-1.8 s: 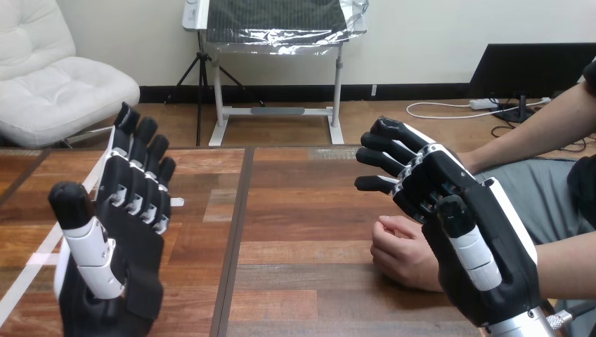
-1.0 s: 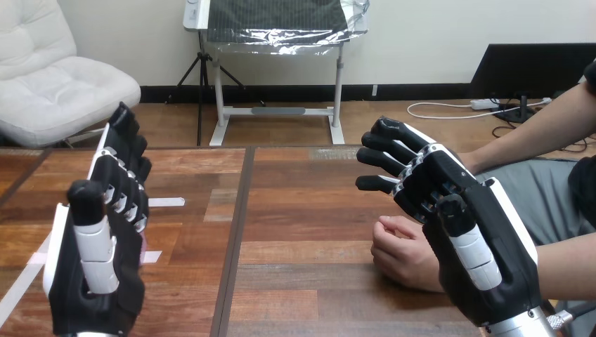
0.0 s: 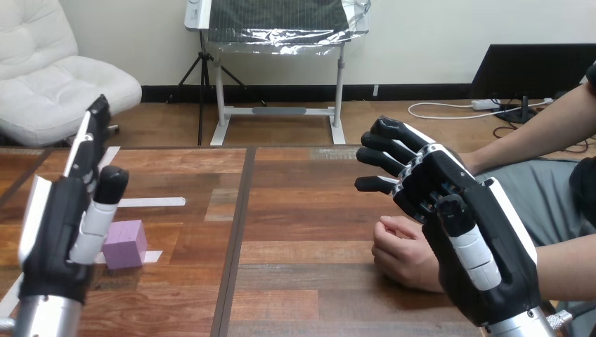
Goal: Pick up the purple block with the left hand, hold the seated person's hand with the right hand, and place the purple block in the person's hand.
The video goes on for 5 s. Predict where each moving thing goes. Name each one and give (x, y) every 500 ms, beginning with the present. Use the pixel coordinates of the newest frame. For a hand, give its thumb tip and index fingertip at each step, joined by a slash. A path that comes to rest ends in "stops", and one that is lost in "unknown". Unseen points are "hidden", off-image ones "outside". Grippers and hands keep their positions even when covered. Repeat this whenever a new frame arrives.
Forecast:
left robot hand: (115, 173)/(101, 99) (121, 170)/(96, 104) (127, 176)/(94, 119) (134, 183)/(96, 133) (147, 197)/(109, 144) (158, 213)/(122, 158) (162, 233)/(129, 173) (162, 249)/(135, 183) (157, 259)/(137, 193) (145, 271)/(132, 207) (136, 280)/(129, 220)

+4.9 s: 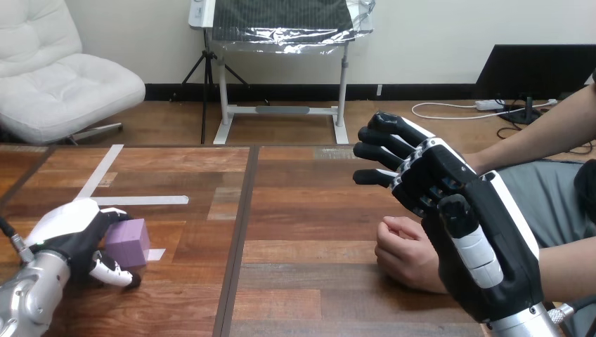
purple block: (126, 244) (126, 247) (127, 251) (128, 252) (132, 247) (140, 238) (168, 216) (196, 194) (219, 183) (242, 172) (258, 164)
left robot hand: (136, 280)/(128, 219) (137, 278)/(129, 223) (139, 276)/(129, 227) (141, 273)/(130, 229) (145, 268)/(132, 223) (154, 259)/(139, 214) (181, 238)/(166, 191) (209, 216)/(194, 168) (232, 207)/(218, 157) (254, 199)/(242, 146) (271, 193)/(259, 137)
right robot hand: (453, 201)/(374, 120) (453, 201)/(374, 120) (453, 202)/(374, 120) (453, 202)/(374, 120) (453, 203)/(374, 120) (451, 204)/(374, 121) (444, 208)/(371, 123) (437, 212)/(369, 126) (435, 209)/(385, 124) (434, 205)/(401, 123) (438, 208)/(421, 128)

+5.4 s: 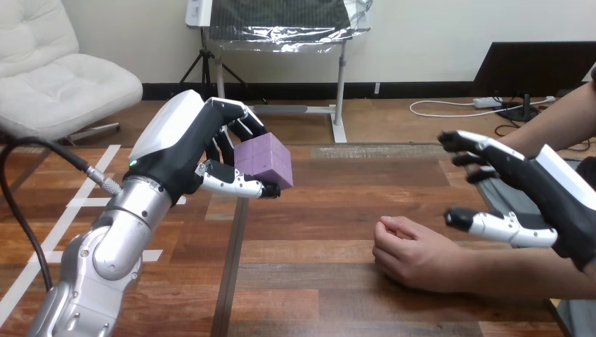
right robot hand: (449, 217)/(441, 139) (462, 248)/(463, 169) (464, 272)/(461, 195) (470, 289)/(460, 208) (477, 303)/(458, 219) (484, 314)/(456, 228) (492, 318)/(455, 235) (491, 317)/(456, 239) (493, 317)/(460, 245) (489, 311)/(463, 247) (484, 304)/(464, 247)

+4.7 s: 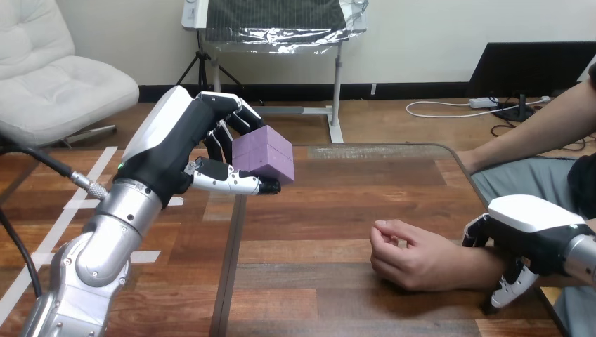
purple block: (264, 155) (263, 157) (260, 162) (257, 170) (264, 180) (271, 187) (278, 193) (292, 193) (310, 190) stops
left robot hand: (277, 186)/(264, 128) (276, 188)/(264, 129) (273, 193)/(260, 135) (270, 199)/(257, 143) (276, 206)/(262, 153) (283, 212)/(269, 161) (290, 217)/(277, 168) (304, 217)/(291, 169) (322, 213)/(309, 166) (326, 204)/(316, 158) (324, 208)/(316, 161)
right robot hand: (488, 308)/(465, 248) (482, 301)/(464, 246) (474, 289)/(459, 241) (466, 273)/(455, 225) (458, 256)/(448, 206) (449, 248)/(440, 198) (439, 242)/(431, 192) (427, 239)/(419, 190) (413, 238)/(406, 191) (401, 235)/(396, 190) (399, 238)/(394, 192)
human hand: (377, 223)/(373, 232) (376, 223)/(373, 231) (371, 224)/(367, 231) (370, 208)/(346, 229) (365, 182)/(325, 222) (357, 173)/(314, 224) (349, 169)/(305, 228) (336, 166)/(294, 230) (320, 165)/(282, 230) (311, 156)/(294, 214) (311, 160)/(294, 216)

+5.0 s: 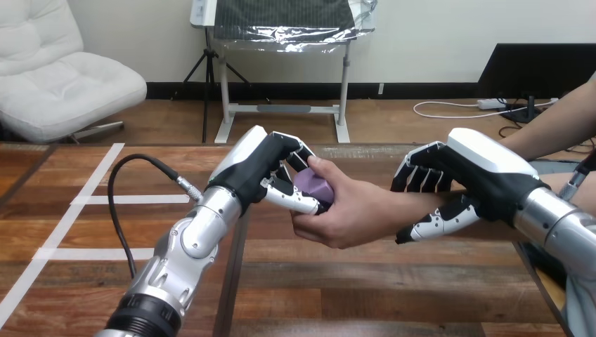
purple block: (313, 192) (316, 200) (318, 188) (320, 178) (321, 173) (321, 172) (322, 175) (324, 179) (325, 181) (326, 184) (329, 188)
left robot hand: (324, 208)/(316, 161) (329, 216)/(320, 170) (333, 206)/(319, 163) (339, 195)/(320, 154) (350, 181)/(328, 144) (353, 176)/(330, 142) (342, 183)/(321, 150) (326, 185)/(310, 158) (309, 180)/(296, 153) (285, 180)/(275, 150) (248, 168)/(248, 139)
right robot hand: (399, 238)/(394, 192) (401, 244)/(397, 198) (396, 238)/(394, 189) (390, 232)/(391, 181) (386, 227)/(383, 174) (384, 223)/(379, 168) (384, 222)/(377, 165) (386, 219)/(379, 163) (388, 209)/(380, 149) (400, 191)/(378, 135) (424, 177)/(381, 116)
human hand: (311, 160)/(294, 216) (315, 168)/(298, 222) (319, 159)/(299, 216) (324, 149)/(299, 211) (330, 142)/(300, 205) (331, 140)/(300, 203) (331, 143)/(301, 205) (332, 147)/(302, 201) (332, 149)/(302, 194) (333, 150)/(301, 187) (336, 155)/(303, 190)

